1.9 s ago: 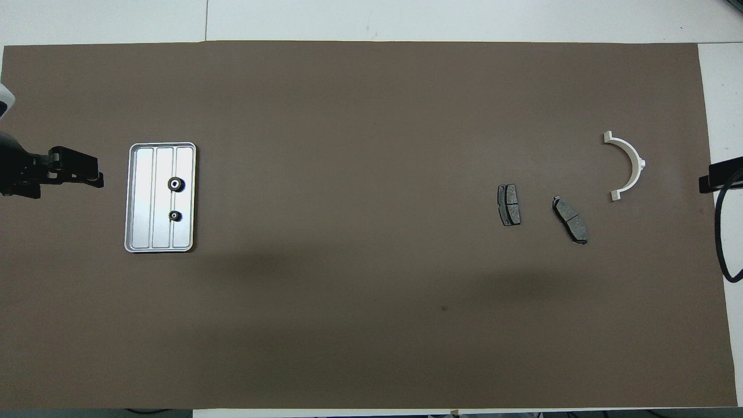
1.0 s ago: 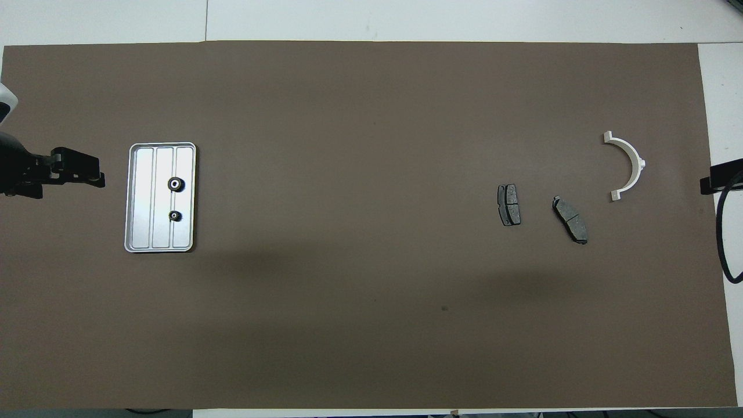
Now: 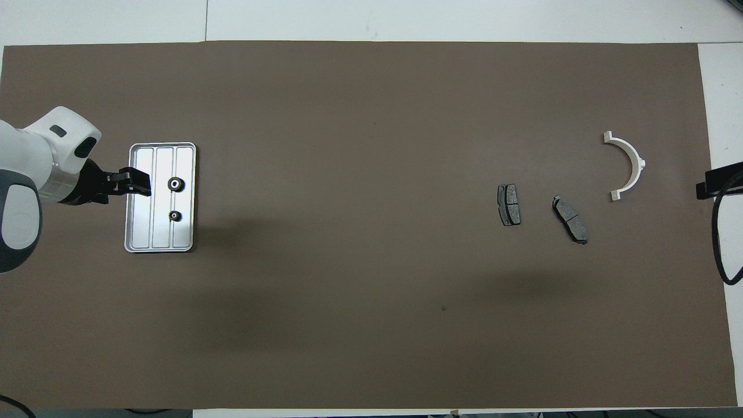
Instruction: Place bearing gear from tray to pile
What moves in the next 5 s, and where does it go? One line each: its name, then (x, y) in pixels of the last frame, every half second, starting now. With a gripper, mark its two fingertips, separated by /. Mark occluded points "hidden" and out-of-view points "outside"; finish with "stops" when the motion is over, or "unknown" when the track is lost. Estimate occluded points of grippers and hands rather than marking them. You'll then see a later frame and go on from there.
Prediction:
larger black bearing gear: (176, 185) (176, 185) (176, 185) (176, 185) (176, 185) (176, 185) (176, 185) (176, 185) (194, 174) hidden hidden
robot's left gripper: (145, 188)/(104, 196) (161, 185)/(131, 192) (180, 182)/(153, 188) (181, 181)/(155, 187) (182, 181)/(157, 186) (183, 180)/(158, 185) (184, 178)/(159, 183) (179, 178)/(165, 182) (191, 168)/(176, 172) (283, 169)/(269, 177) (362, 184)/(349, 194)
robot's right gripper: outside/(703, 191) outside/(711, 196) outside/(695, 197) outside/(691, 200) outside/(686, 195) outside/(683, 196) (739, 196)/(678, 196) (741, 196)/(679, 196) (739, 197)/(678, 197) outside/(686, 187) outside/(690, 182)

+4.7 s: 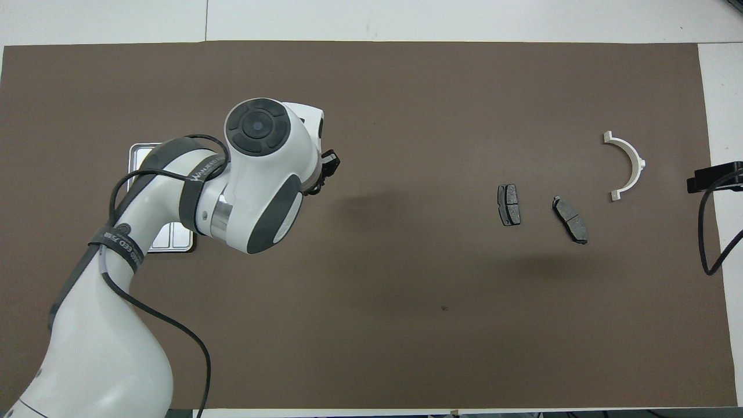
robot's left gripper: (317, 179)/(303, 188) (368, 185)/(355, 194) (376, 193)/(364, 202) (382, 195)/(370, 204) (383, 196)/(371, 205) (383, 197)/(372, 206) (386, 191)/(366, 207) (352, 166)/(320, 194) (277, 164)/(236, 181) (216, 170)/(173, 179) (186, 189)/(143, 194)
robot's right gripper: outside/(693, 185) outside/(686, 181) (732, 180)/(676, 181) (724, 180)/(668, 181) (724, 180)/(668, 181) (721, 179)/(666, 180) (718, 180)/(663, 181) (696, 170)/(642, 171) (577, 138)/(528, 135) (455, 166)/(411, 157) (413, 180)/(373, 170)

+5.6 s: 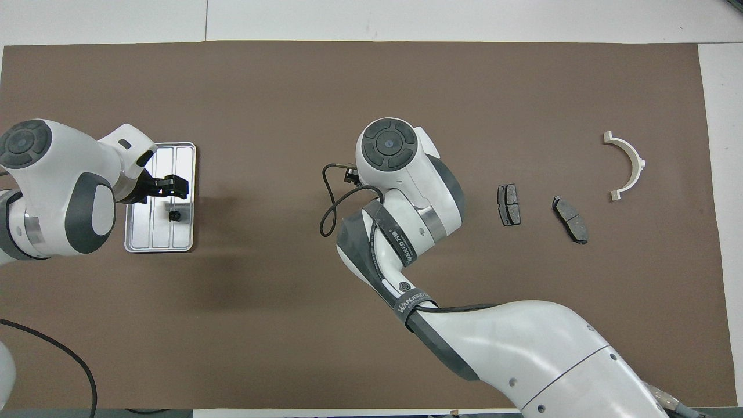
smaller black bearing gear: (175, 216) (175, 216) (175, 216) (175, 216) (175, 216) (175, 215) (176, 206) (192, 193) hidden hidden hidden
robot's left gripper: (181, 192)/(144, 196) (180, 204)/(150, 208) (181, 212)/(154, 215) (181, 211)/(156, 215) (182, 215)/(160, 218) (177, 214)/(167, 216) (174, 203)/(164, 205) (189, 192)/(178, 194) (242, 183)/(232, 187) (359, 192)/(350, 198) (375, 204)/(366, 209)
robot's right gripper: (404, 191)/(363, 182) (401, 210)/(362, 202) (396, 211)/(357, 202) (402, 207)/(363, 198) (402, 207)/(363, 198) (393, 209)/(365, 203) (383, 210)/(369, 207) (396, 200)/(383, 197) (491, 147)/(476, 146) (612, 137)/(597, 139) (598, 151)/(584, 154)

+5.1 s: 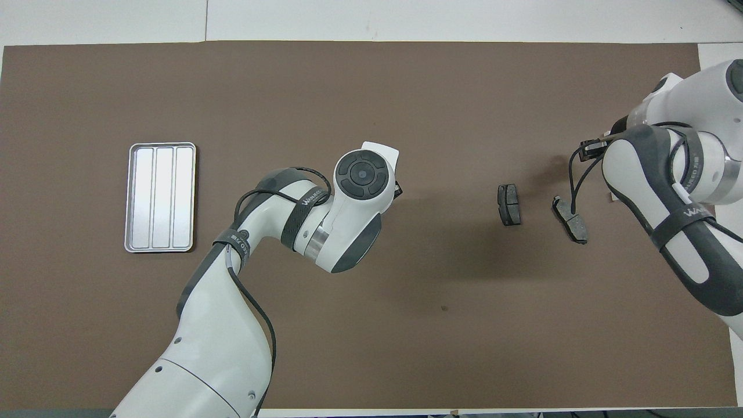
robot's left gripper: (375, 204)/(366, 209) (376, 202)/(365, 207) (379, 187)/(345, 207) (313, 149)/(276, 177) (219, 147)/(173, 172) (116, 174)/(59, 199) (91, 194)/(32, 217) (98, 193)/(38, 211) (89, 193)/(29, 212) (100, 192)/(40, 210) (88, 191)/(28, 209)
robot's right gripper: (595, 154)/(582, 156) (589, 168)/(575, 169) (589, 168)/(575, 170) (601, 159)/(562, 165) (581, 145)/(538, 148) (494, 171)/(447, 170) (420, 200)/(374, 195) (397, 203)/(355, 198) (393, 200)/(353, 196) stops

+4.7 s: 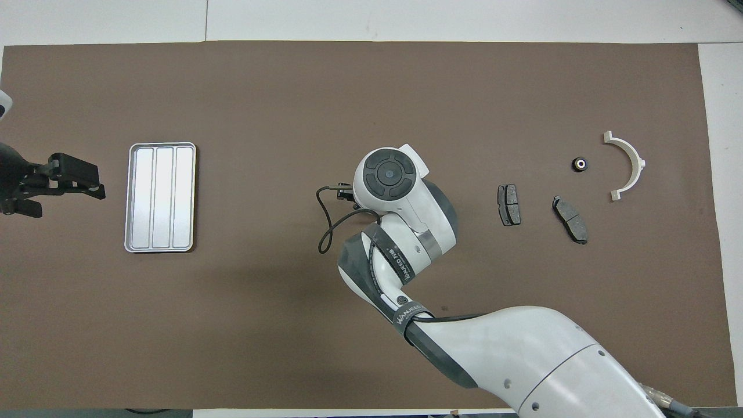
robot's right gripper: (390, 200)/(354, 196) (387, 206)/(351, 202) (381, 205)/(361, 204) (386, 195)/(376, 194) (492, 135)/(481, 136) (551, 137)/(540, 139) (552, 159)/(542, 161) (552, 167)/(542, 168) (561, 167)/(538, 171) (581, 152)/(541, 159) (643, 134)/(591, 141)

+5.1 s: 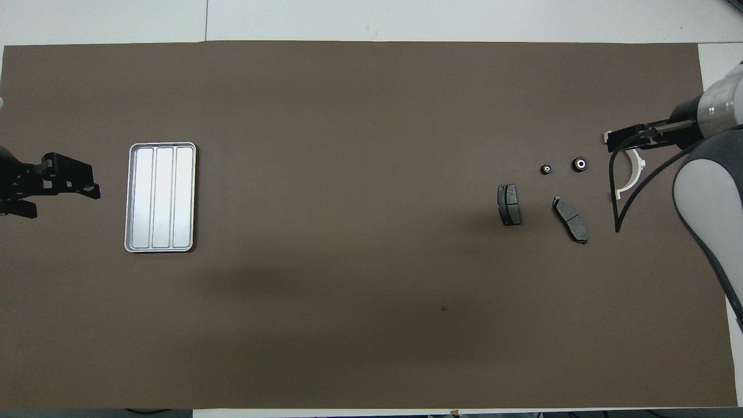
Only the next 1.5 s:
robot's right gripper: (667, 138)/(611, 145) (693, 152)/(632, 161) (709, 165)/(646, 172) (720, 178)/(656, 183)

